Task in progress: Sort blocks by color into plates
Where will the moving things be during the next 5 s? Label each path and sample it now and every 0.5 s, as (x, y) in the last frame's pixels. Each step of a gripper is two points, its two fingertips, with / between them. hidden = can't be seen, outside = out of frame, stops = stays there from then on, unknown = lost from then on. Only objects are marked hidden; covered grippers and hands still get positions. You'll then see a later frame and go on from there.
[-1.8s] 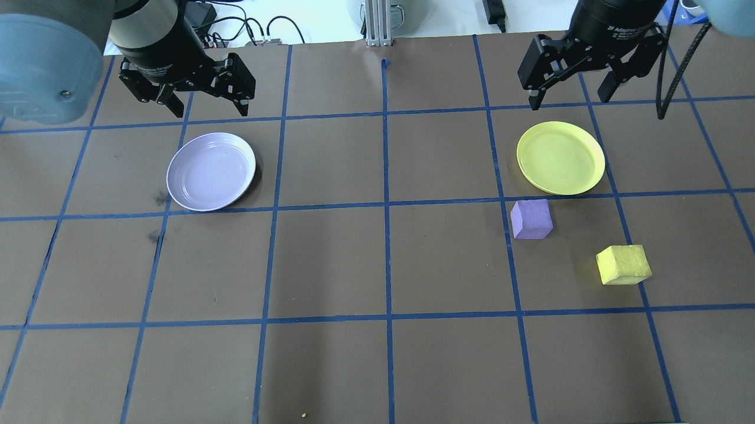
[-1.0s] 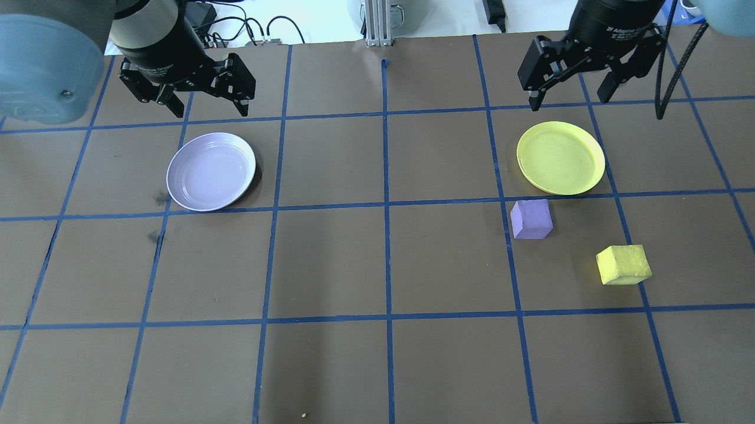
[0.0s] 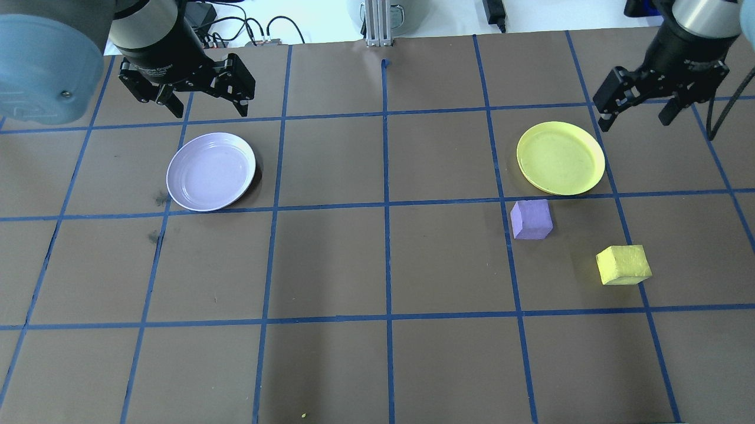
yellow block: (623, 265) (623, 265) (624, 265) (627, 267) (630, 214) (603, 163) (579, 155) (568, 156) (566, 157) (566, 157) hidden
robot's right gripper: (604, 126)/(662, 120) (620, 220)/(670, 218) (617, 268)/(645, 267) (618, 276)/(641, 276) (624, 221)/(650, 222) (589, 165)/(616, 164) (558, 160)/(595, 157) (551, 158)/(593, 155) (542, 156)/(587, 153) (521, 194)/(567, 191) (525, 228)/(552, 226)

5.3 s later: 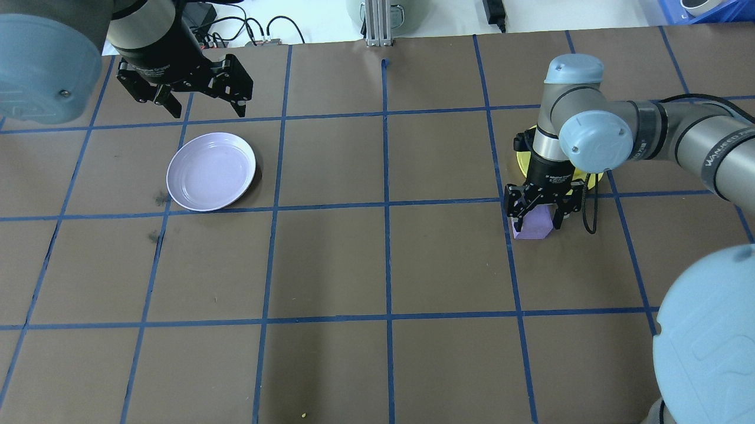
purple block: (531, 219) (519, 210) (450, 215) (365, 226) (338, 232) stops
robot's left gripper: (181, 113)/(241, 112) (184, 122)/(244, 119) (186, 127)/(245, 124) (189, 134)/(247, 131) (187, 136)/(245, 133) (188, 136)/(246, 133) (194, 138)/(250, 134) (238, 152)/(292, 147) (288, 183)/(337, 183) (300, 211)/(347, 212) (309, 226)/(354, 227)
robot's right gripper: (529, 232)/(544, 231) (515, 221)/(533, 221) (439, 228)/(460, 227) (351, 241)/(374, 239) (317, 247)/(354, 243) (313, 247)/(358, 241) (344, 210)/(391, 207) (446, 142)/(500, 147) (523, 136)/(587, 145) (530, 130)/(596, 141) (532, 129)/(599, 140)

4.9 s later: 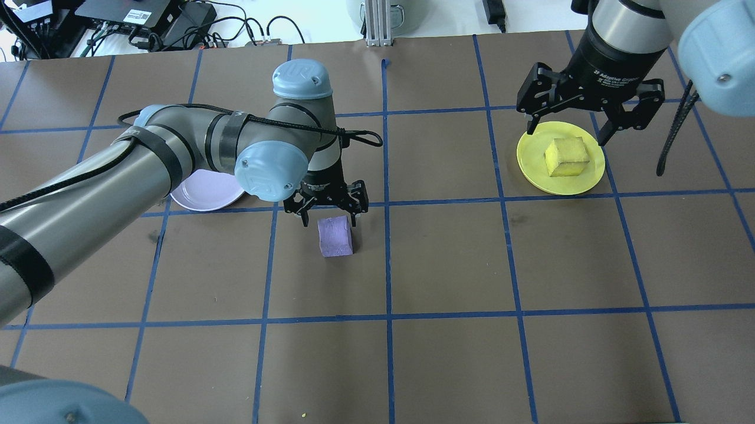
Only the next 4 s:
purple block: (335, 236) (335, 236) (334, 236) (324, 220) (282, 179) (227, 151) (210, 151) (216, 154) (223, 156)
robot's left gripper: (309, 224)/(354, 224) (311, 235)/(354, 236) (334, 240)/(334, 240) (329, 224)/(329, 224) (288, 175)/(288, 175) (216, 149)/(216, 149) (191, 148)/(224, 152) (184, 147)/(224, 152) (175, 143)/(217, 144)
robot's right gripper: (532, 130)/(599, 140) (532, 129)/(599, 139) (532, 129)/(599, 139) (532, 128)/(599, 139) (538, 124)/(607, 135) (544, 120)/(616, 132) (546, 118)/(620, 131) stops

